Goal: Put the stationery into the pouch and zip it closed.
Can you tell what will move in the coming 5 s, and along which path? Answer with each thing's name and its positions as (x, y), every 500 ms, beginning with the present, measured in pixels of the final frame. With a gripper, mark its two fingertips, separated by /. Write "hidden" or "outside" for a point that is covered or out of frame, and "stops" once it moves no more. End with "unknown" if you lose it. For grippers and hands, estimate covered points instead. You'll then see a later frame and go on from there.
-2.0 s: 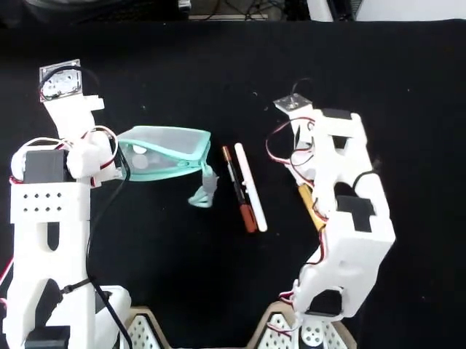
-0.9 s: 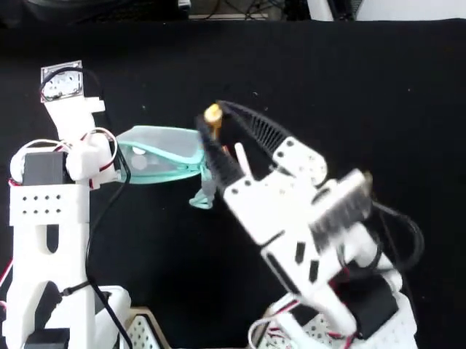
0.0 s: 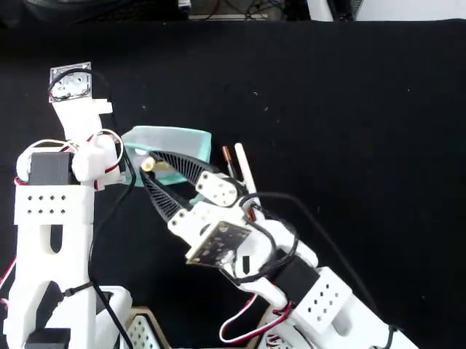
teal mesh zipper pouch: (166, 156) (166, 156) (166, 156) (164, 159) (163, 142) (162, 129) stops
yellow-orange pen: (159, 165) (160, 170) (155, 156) (154, 158) hidden hidden hidden hidden hidden hidden hidden
white pen: (250, 187) (250, 187) (250, 187) (250, 187) (250, 187) (250, 187) (250, 187) (250, 187) (254, 187) (260, 186) (266, 185)
left gripper: (122, 159)/(127, 157) (122, 159)/(127, 157) (122, 159)/(127, 157) (118, 156)/(124, 155) (119, 135)/(125, 134) (120, 119)/(126, 117) stops
right gripper: (141, 169)/(150, 153) (146, 185)/(157, 163) (164, 174)/(176, 148) (264, 136)/(296, 129) (257, 149)/(287, 141) (250, 160)/(279, 152) (243, 163)/(270, 154) (237, 167)/(261, 156) (239, 168)/(259, 158) (247, 168)/(262, 162) (256, 169)/(265, 165)

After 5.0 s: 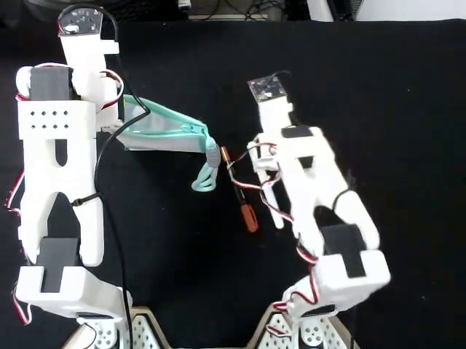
white pen: (266, 185) (266, 185) (267, 185) (276, 189) hidden hidden hidden hidden (260, 128) (204, 119) (166, 115)
right gripper: (256, 169)/(265, 165) (267, 163)/(282, 159) (251, 167)/(268, 161) (263, 168)/(274, 164) (269, 174)/(279, 170) (274, 182)/(284, 176) (269, 166)/(281, 158) (258, 134)/(273, 125) (237, 107)/(255, 96) (180, 103)/(195, 88) (139, 101)/(154, 85)

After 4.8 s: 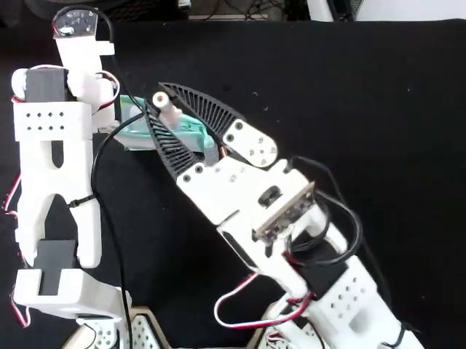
white pen: (171, 114) (158, 116) hidden hidden hidden hidden hidden hidden hidden hidden hidden
black marker with red-brown cap: (239, 189) (239, 189) (239, 189) (239, 189) (239, 189) (239, 189) (260, 190) (284, 197) (288, 204) hidden (292, 190)
right gripper: (145, 100)/(159, 83) (131, 102)/(145, 88) (153, 114)/(169, 101) (198, 132)/(220, 120) (242, 151)/(270, 139) (232, 163)/(248, 156) (247, 169)/(256, 165) (272, 175)/(284, 169) (272, 181)/(288, 173) (269, 180)/(282, 173) (278, 164)/(287, 160)

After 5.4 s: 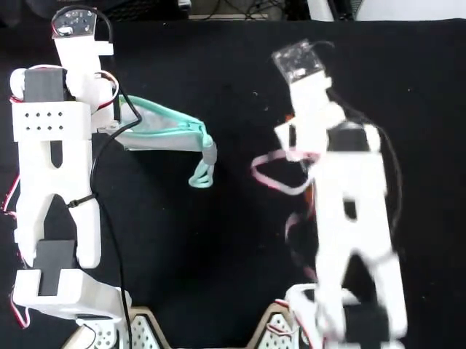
black marker with red-brown cap: (301, 161) (236, 137) (166, 122) (147, 122) (154, 129) stops
right gripper: (289, 134)/(299, 130) (218, 115)/(229, 104) (143, 114)/(156, 97) (130, 119)/(141, 105) (153, 131)/(177, 102) (180, 147)/(209, 116) (205, 142)/(226, 123) (212, 143)/(223, 132) (207, 157)/(228, 137) (199, 155)/(226, 133) (196, 149)/(224, 126)

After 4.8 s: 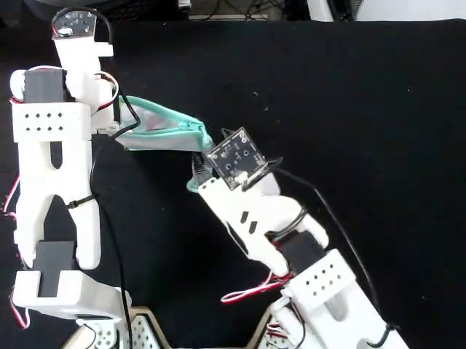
teal mesh zipper pouch: (158, 128) (158, 128) (158, 128) (158, 128) (158, 125) (157, 118) (155, 111) (153, 107) (156, 121) (161, 145) (166, 170)
white pen: hidden hidden hidden hidden hidden (160, 134) (160, 131) (161, 130) (165, 145) (170, 171) (176, 196)
black marker with red-brown cap: (155, 130) (155, 130) (155, 130) (155, 130) hidden (159, 116) (159, 113) (158, 111) hidden hidden hidden
left gripper: (116, 119)/(122, 118) (116, 119)/(122, 118) (116, 119)/(122, 118) (116, 119)/(122, 118) (116, 117)/(122, 116) (115, 108)/(122, 106) (93, 95)/(118, 88) (68, 118)/(110, 109) (74, 140)/(118, 134) (81, 149)/(126, 146) (87, 157)/(135, 157)
right gripper: (194, 153)/(222, 129) (199, 144)/(228, 121) (194, 142)/(212, 129) (198, 141)/(210, 131) (191, 120)/(202, 109) (187, 93)/(198, 82) (188, 82)/(199, 72) (188, 78)/(199, 68) (180, 88)/(191, 76) (167, 107)/(176, 91) (155, 126)/(162, 107)

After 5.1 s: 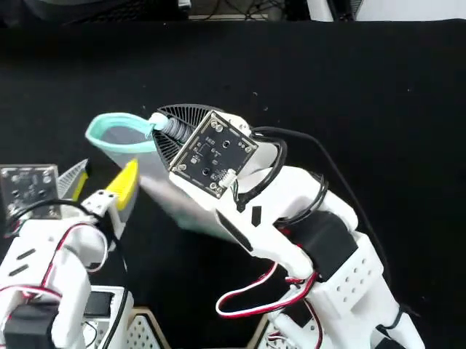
teal mesh zipper pouch: (167, 174) (163, 152) (159, 130) (157, 130) (157, 160) (149, 166) (142, 172) (139, 173) (143, 169) (166, 176) (161, 172)
white pen: (177, 201) (174, 177) (171, 152) (171, 154) (171, 189) (161, 193) (152, 198) (146, 199) (149, 195) hidden hidden
left gripper: (89, 159)/(136, 159) (95, 156)/(142, 157) (102, 154)/(148, 155) (113, 155)/(159, 158) (126, 161)/(171, 169) (120, 165)/(164, 175) (115, 169)/(158, 180) (109, 168)/(153, 178) (103, 158)/(149, 164) (92, 143)/(138, 142) (94, 149)/(139, 149)
right gripper: (152, 129)/(159, 110) (154, 127)/(161, 106) (156, 124)/(164, 103) (158, 119)/(166, 97) (158, 115)/(166, 95) (151, 131)/(158, 111) (143, 148)/(149, 127) (142, 159)/(147, 136) (148, 159)/(155, 135) (143, 160)/(148, 140) (143, 149)/(149, 128)

